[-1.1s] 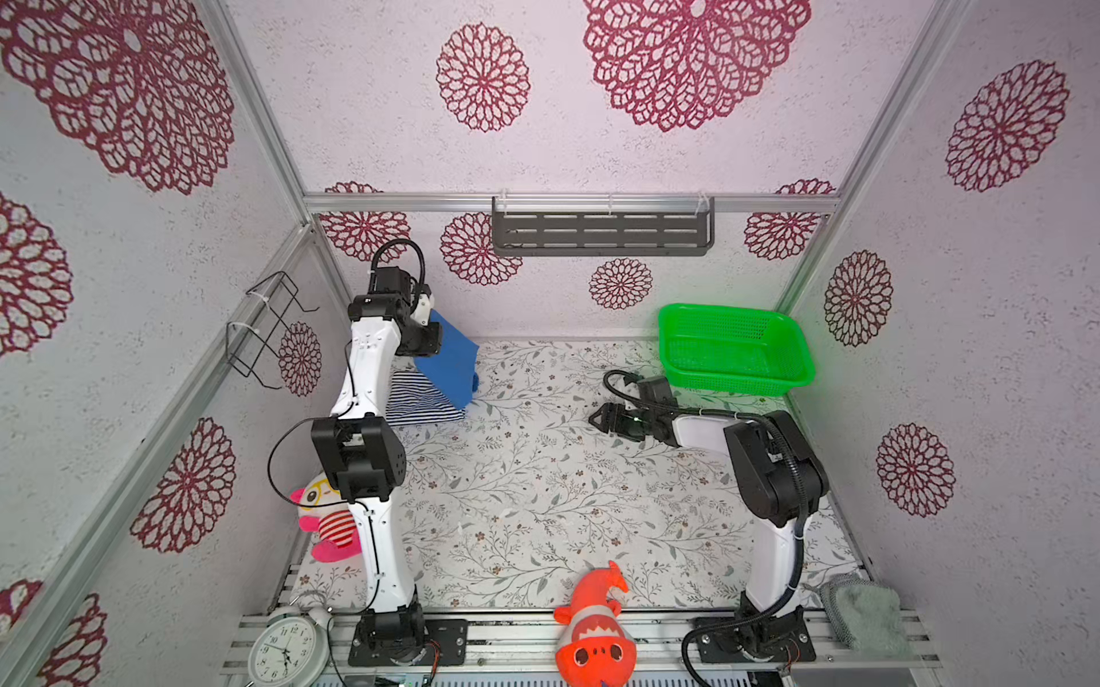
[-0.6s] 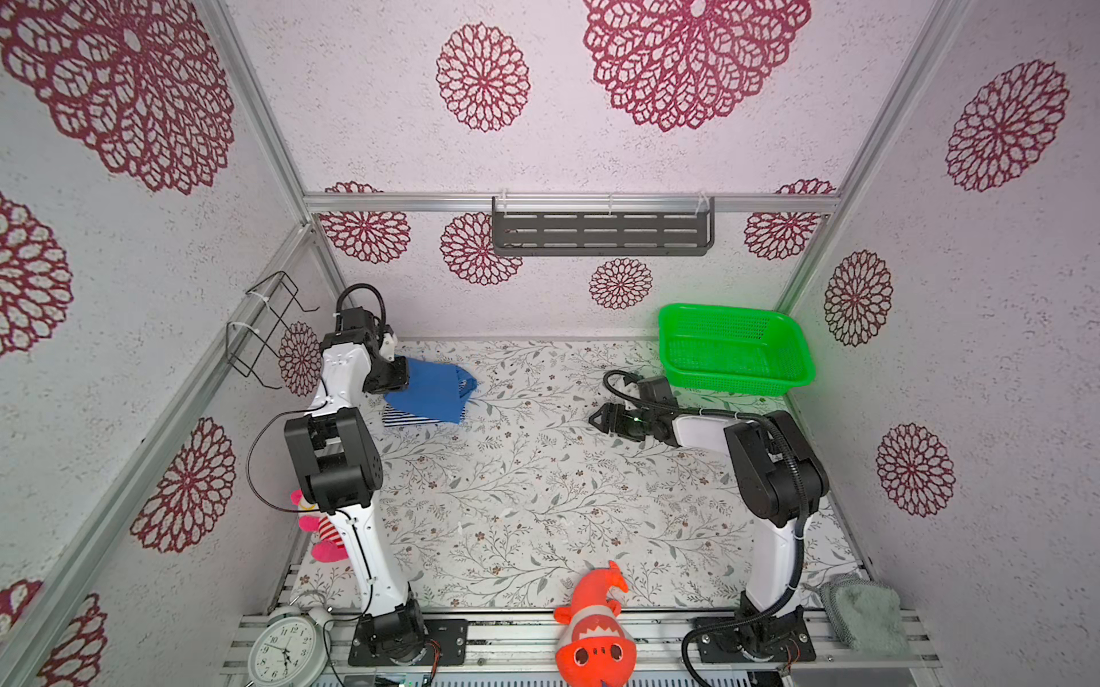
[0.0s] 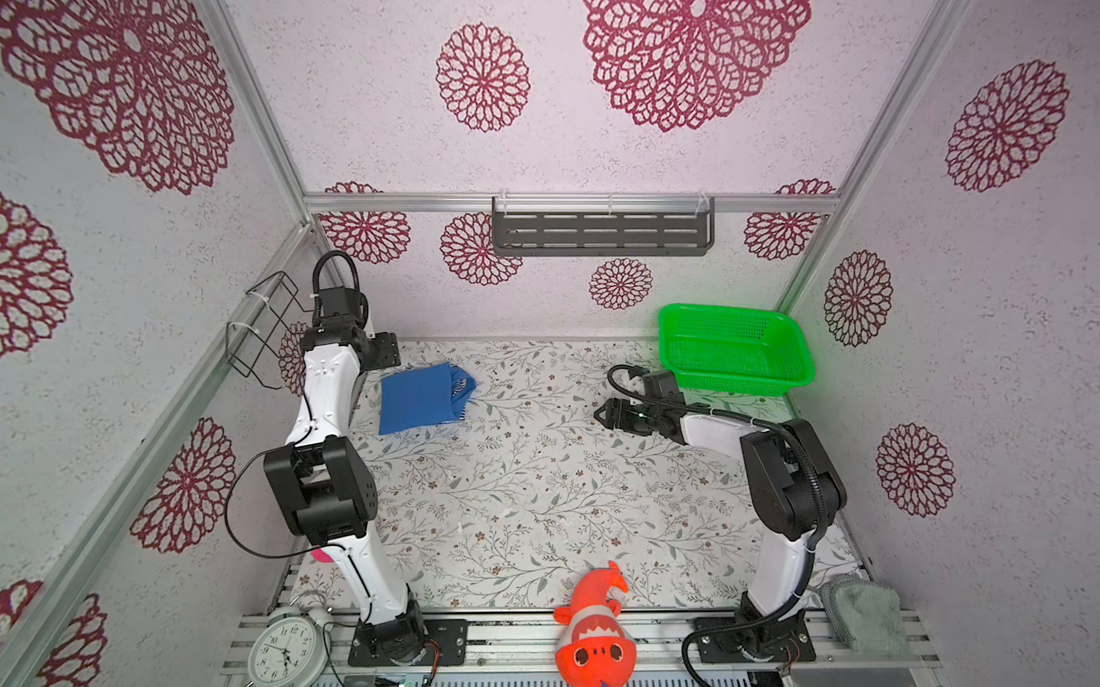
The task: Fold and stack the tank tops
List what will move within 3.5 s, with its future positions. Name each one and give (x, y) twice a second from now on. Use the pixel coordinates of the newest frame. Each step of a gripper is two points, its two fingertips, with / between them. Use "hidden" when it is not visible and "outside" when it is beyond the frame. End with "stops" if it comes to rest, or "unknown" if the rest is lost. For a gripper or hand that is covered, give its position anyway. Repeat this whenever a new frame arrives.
blue folded tank top: (423, 397) (433, 395) (445, 395) stops
robot's left gripper: (364, 361)/(396, 355) (419, 394)/(440, 390) (435, 389)/(471, 388) (386, 376)/(431, 371) (370, 406)/(411, 395) (372, 428)/(414, 416) (368, 441)/(409, 426) (364, 434)/(405, 418)
robot's right gripper: (595, 415)/(617, 420) (604, 423)/(627, 427) (607, 421)/(632, 424) (680, 413)/(723, 411) (707, 432)/(750, 437) (713, 429)/(757, 436) stops

